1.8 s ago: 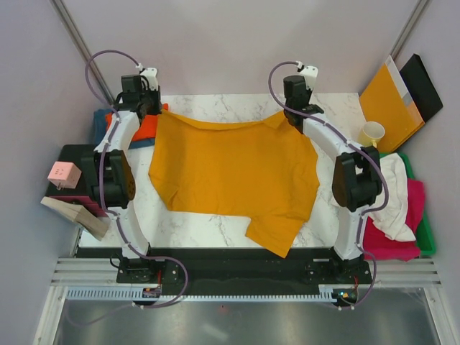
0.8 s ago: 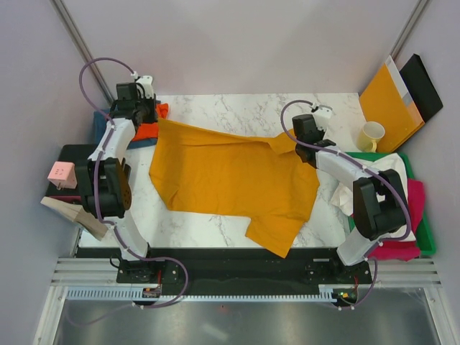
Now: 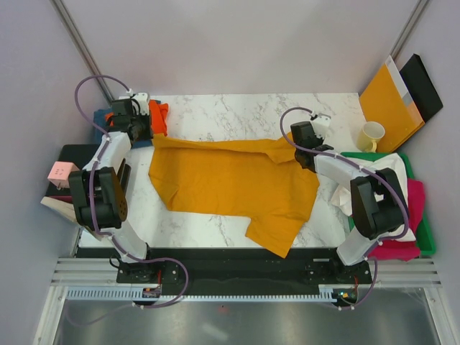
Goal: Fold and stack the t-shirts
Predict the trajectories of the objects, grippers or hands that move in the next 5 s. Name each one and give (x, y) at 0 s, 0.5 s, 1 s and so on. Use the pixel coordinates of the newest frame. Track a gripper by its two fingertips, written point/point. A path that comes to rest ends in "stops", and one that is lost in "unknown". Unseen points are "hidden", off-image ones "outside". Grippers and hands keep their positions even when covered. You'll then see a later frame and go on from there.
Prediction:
mustard yellow t-shirt: (239, 183) (239, 183) (239, 183) (238, 184) (237, 185) (236, 185) (230, 182) (221, 178) (226, 180) stops
robot's left gripper: (152, 132)/(152, 132) (153, 137)/(153, 137) (153, 143)/(153, 143) (151, 131)/(151, 131) (153, 136)/(153, 136) (152, 132)/(152, 132) (148, 85)/(148, 85) (159, 110)/(159, 110) (151, 127)/(151, 127) (153, 131)/(153, 131) (155, 142)/(155, 142)
robot's right gripper: (310, 150)/(310, 150) (307, 159)/(307, 159) (304, 169)/(304, 169) (305, 161)/(305, 161) (301, 171)/(301, 171) (294, 178)/(294, 178) (290, 161)/(290, 161) (291, 161)/(291, 161) (294, 175)/(294, 175) stops

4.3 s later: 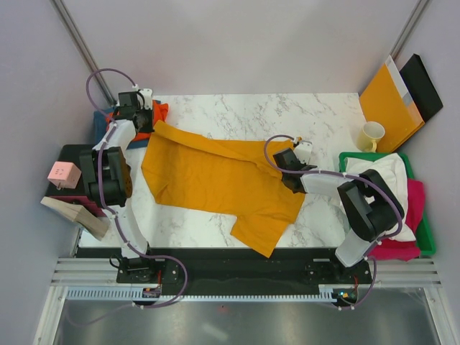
mustard yellow t-shirt: (226, 180) (226, 181) (226, 181) (228, 181) (228, 181) (228, 181) (228, 181) (229, 181) (237, 180) (258, 167) (261, 165)
robot's left gripper: (152, 128)/(152, 128) (155, 141)/(155, 141) (145, 140)/(165, 142) (146, 126)/(163, 127) (149, 136)/(160, 137) (150, 145)/(164, 146) (153, 152)/(167, 153) (152, 154)/(167, 155) (153, 155)/(167, 156) (154, 160)/(168, 160) (153, 151)/(171, 152)
robot's right gripper: (294, 177)/(294, 177) (294, 176)/(294, 176) (285, 171)/(304, 176) (287, 138)/(288, 139) (287, 143)/(287, 143) (284, 133)/(297, 136) (292, 145)/(306, 148) (295, 159)/(310, 163) (306, 159)/(306, 159) (316, 136)/(316, 136) (306, 130)/(323, 136)

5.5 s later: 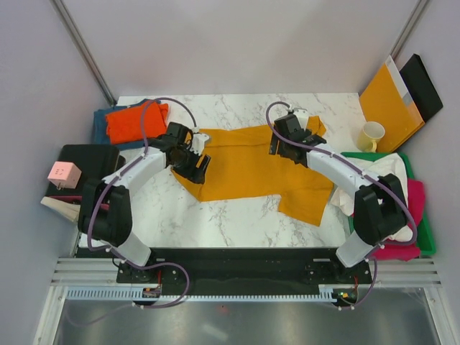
robot's left gripper: (190, 174)/(203, 182) (188, 186)/(200, 195) (189, 180)/(201, 188) (194, 178)/(205, 186) (200, 174)/(206, 179) (198, 176)/(207, 182) (200, 179)/(203, 182) stops
robot's right gripper: (277, 148)/(296, 151) (282, 160)/(302, 164) (285, 171)/(304, 174) (287, 172)/(306, 176) (288, 176)/(306, 179) (288, 179)/(306, 183) (288, 180)/(306, 184) (293, 191)/(312, 197) (305, 203)/(322, 211) (310, 214)/(324, 223) (313, 220)/(317, 224)

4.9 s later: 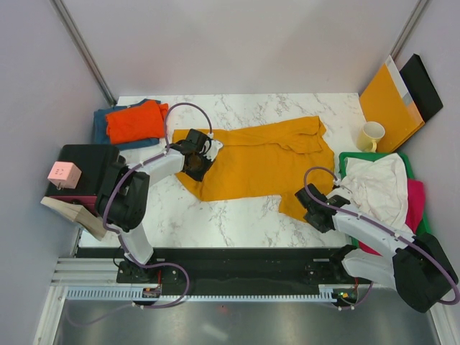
mustard yellow t-shirt: (261, 165) (261, 165) (264, 162) (257, 165) (252, 165) (248, 161) (247, 157) (247, 156) stops
robot's left gripper: (202, 179)/(202, 179) (201, 176)/(201, 176) (189, 168)/(189, 168) (165, 184)/(165, 184) (166, 183)/(166, 183) (167, 166)/(167, 166) (166, 158)/(166, 158) (168, 157)/(168, 157) (162, 146)/(162, 146) (163, 151)/(163, 151) (152, 144)/(173, 148)
robot's right gripper: (312, 220)/(318, 225) (316, 214)/(316, 214) (318, 197)/(318, 197) (320, 197)/(320, 197) (317, 187)/(317, 187) (308, 167)/(308, 167) (313, 151)/(313, 151) (308, 140)/(308, 140) (306, 135)/(306, 135) (305, 136)/(305, 136) (296, 127)/(307, 131)

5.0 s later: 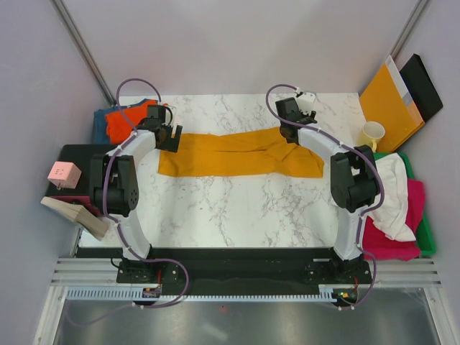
robot's left gripper: (152, 144)/(173, 148) (163, 138)/(180, 143) (177, 156)/(192, 160) (177, 160)/(192, 164) (177, 161)/(192, 165) (178, 162)/(193, 166) (178, 164)/(193, 168) stops
robot's right gripper: (296, 127)/(307, 131) (292, 140)/(297, 142) (280, 154)/(285, 155) (282, 156)/(282, 156) (277, 153)/(285, 155) (281, 160)/(286, 161) (282, 162)/(284, 162) (280, 156)/(280, 156) (271, 134)/(271, 134) (276, 149)/(287, 152) (277, 157)/(284, 159)

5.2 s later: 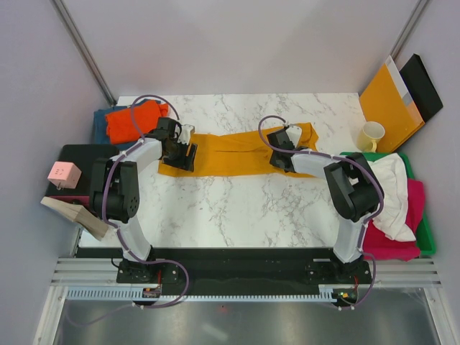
mustard yellow t-shirt: (246, 152) (246, 152) (245, 152) (244, 151) (243, 151) (243, 151) (241, 152) (239, 153) stops
robot's left gripper: (179, 166)/(193, 170) (179, 166)/(194, 170) (179, 166)/(194, 170) (179, 167)/(194, 171) (179, 167)/(194, 171) (163, 160)/(179, 164) (160, 170)/(170, 172) (154, 172)/(171, 175) (181, 148)/(182, 149) (186, 170)/(186, 170) (201, 187)/(201, 187)
robot's right gripper: (277, 160)/(281, 161) (278, 157)/(278, 157) (267, 131)/(267, 131) (260, 138)/(269, 139) (271, 128)/(276, 129) (276, 153)/(281, 154) (278, 158)/(283, 159) (282, 156)/(289, 157) (276, 141)/(278, 141) (278, 147)/(279, 147) (279, 137)/(280, 137)

